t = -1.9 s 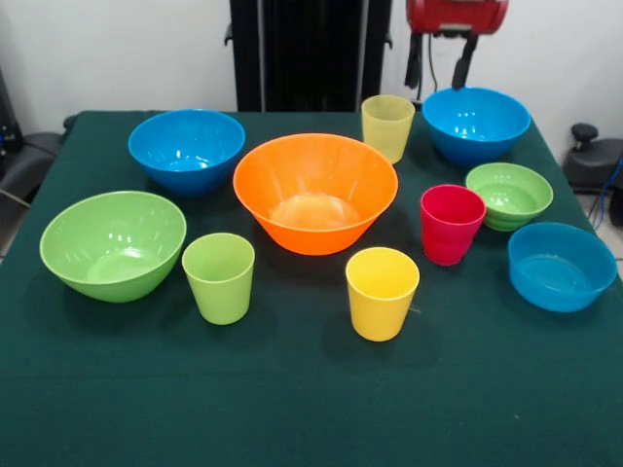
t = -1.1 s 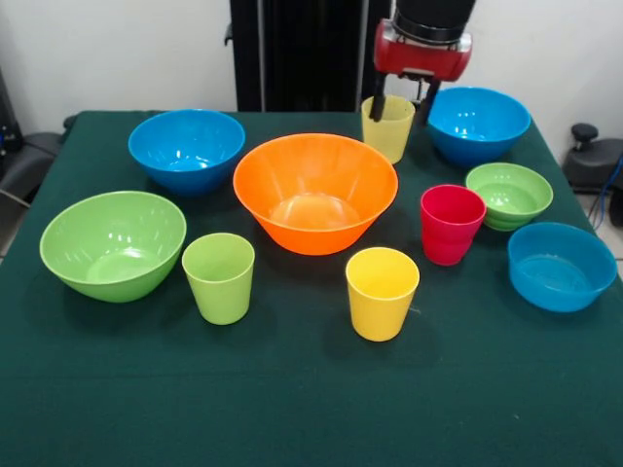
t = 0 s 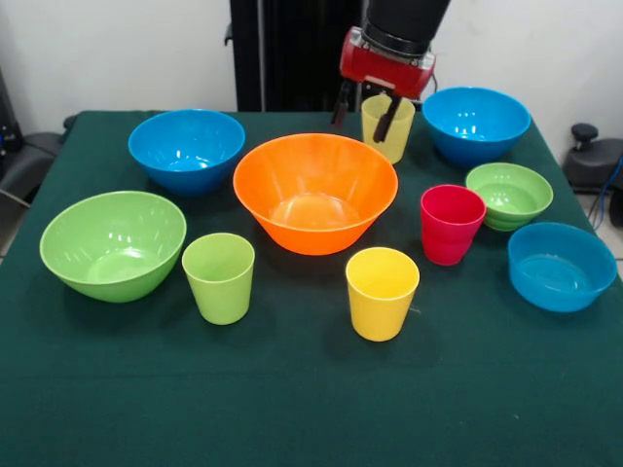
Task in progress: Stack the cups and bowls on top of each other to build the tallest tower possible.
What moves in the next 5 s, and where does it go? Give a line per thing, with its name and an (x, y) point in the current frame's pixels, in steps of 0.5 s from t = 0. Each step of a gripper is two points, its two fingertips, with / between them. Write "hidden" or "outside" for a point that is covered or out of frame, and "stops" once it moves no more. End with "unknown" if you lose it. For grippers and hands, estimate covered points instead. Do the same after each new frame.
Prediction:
large orange bowl: (315, 193) (315, 193) (315, 193) (315, 193) (315, 193) (315, 193) (315, 193) (315, 193) (316, 184) (319, 176) (316, 177)
gripper: (376, 140)/(345, 130) (382, 154)/(351, 144) (414, 162)/(382, 155) (448, 166)/(414, 161) (453, 166)/(421, 161) (425, 164)/(395, 156) (397, 161)/(367, 151) (393, 163)/(363, 153) (396, 176)/(366, 166) (397, 184)/(366, 174) (407, 186)/(375, 177)

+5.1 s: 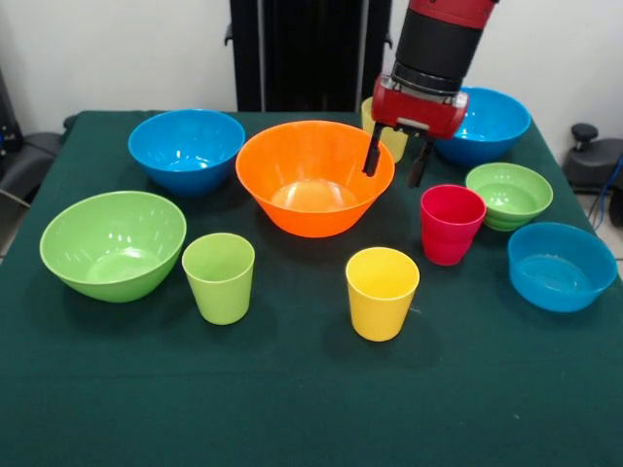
large orange bowl: (315, 177) (315, 177) (315, 177) (315, 177) (315, 177) (307, 176) (304, 175) stops
gripper: (410, 186)/(377, 177) (422, 180)/(386, 172) (427, 181)/(392, 172) (425, 183)/(392, 174) (400, 182)/(370, 172) (381, 186)/(352, 175) (376, 196)/(347, 186) (373, 201)/(345, 190) (368, 202)/(340, 190) stops

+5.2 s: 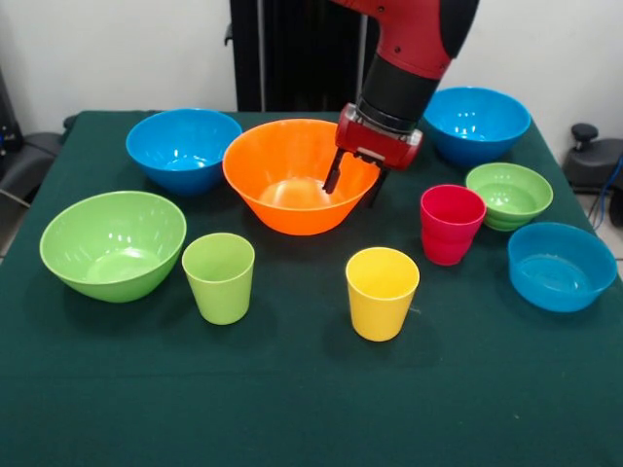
large orange bowl: (301, 175) (301, 175) (296, 175) (291, 176) (291, 176) (296, 175) (312, 171) (330, 160) (337, 138) (332, 122) (330, 133)
gripper: (365, 207)/(336, 195) (369, 209)/(340, 198) (362, 208)/(349, 203) (352, 205)/(352, 205) (352, 206)/(352, 206) (359, 200)/(359, 200) (377, 187)/(377, 187) (394, 181)/(394, 181) (401, 164)/(401, 164) (397, 149)/(397, 149) (393, 161)/(393, 161)

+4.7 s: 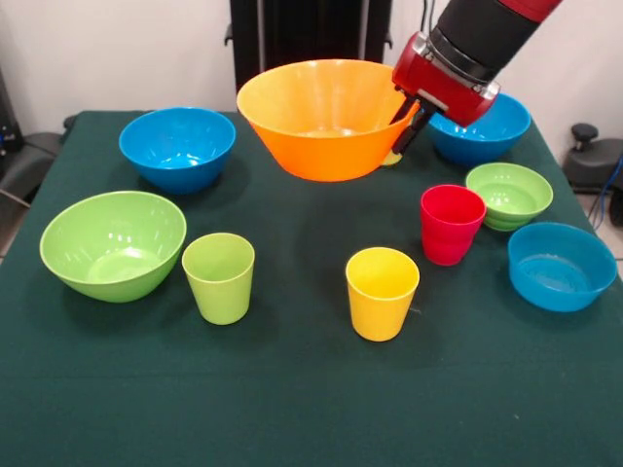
large orange bowl: (328, 118) (331, 144) (347, 155) (359, 160) (358, 162) (356, 171) (375, 189) (403, 210) (401, 214) stops
gripper: (393, 150)/(393, 150) (395, 175)/(395, 175) (410, 198)/(410, 198) (421, 199)/(421, 199) (422, 202)/(422, 202) (418, 210)/(418, 210) (443, 233)/(443, 233) (472, 252)/(472, 252) (471, 259)/(471, 259) stops

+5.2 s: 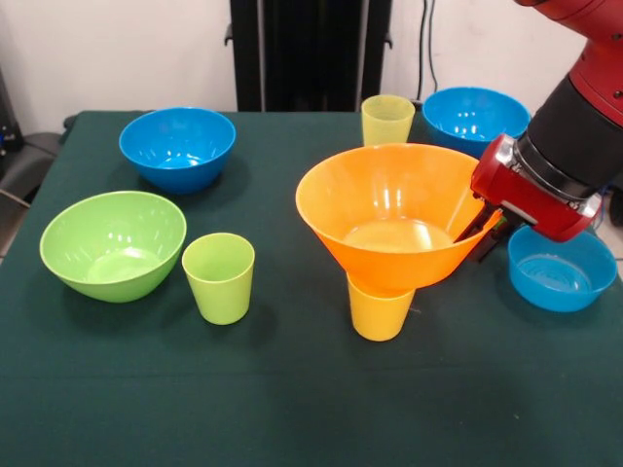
large orange bowl: (399, 214) (399, 214) (396, 213) (386, 209) (378, 206) (376, 205) (376, 204) (375, 205) (375, 205) (383, 208) (388, 212)
gripper: (469, 258)/(469, 258) (468, 258)/(468, 258) (467, 258)/(467, 258) (451, 255)/(451, 255) (444, 252)/(444, 252) (443, 251)/(443, 251) (441, 251)/(441, 251) (439, 251)/(439, 251) (439, 251)/(439, 251) (448, 255)/(448, 255) (460, 258)/(460, 258)

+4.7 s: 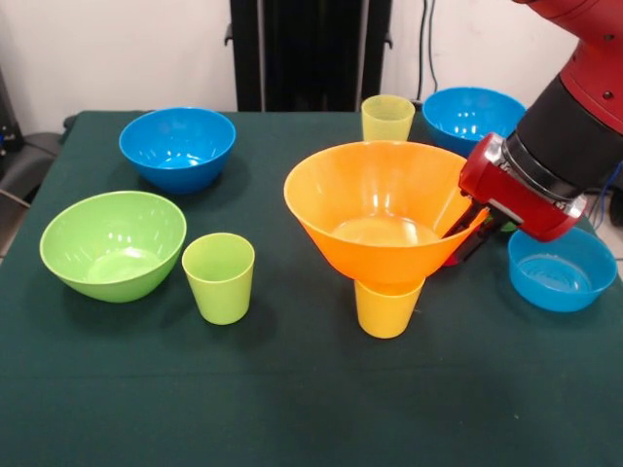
large orange bowl: (386, 209) (389, 213) (392, 215) (389, 213) (387, 210) (386, 209) (386, 206) (391, 202) (404, 202) stops
bright yellow cup: (388, 293) (388, 292) (387, 291) (386, 290) (386, 289) (386, 290) (386, 289) (385, 283) (384, 282) stops
gripper: (454, 256)/(454, 256) (460, 260)/(460, 260) (460, 261)/(460, 261) (457, 257)/(457, 257) (455, 255)/(455, 255) (453, 256)/(453, 256) (453, 252)/(453, 252) (473, 260)/(440, 236) (481, 258)/(446, 233) (487, 256)/(450, 231) (477, 254)/(440, 230)

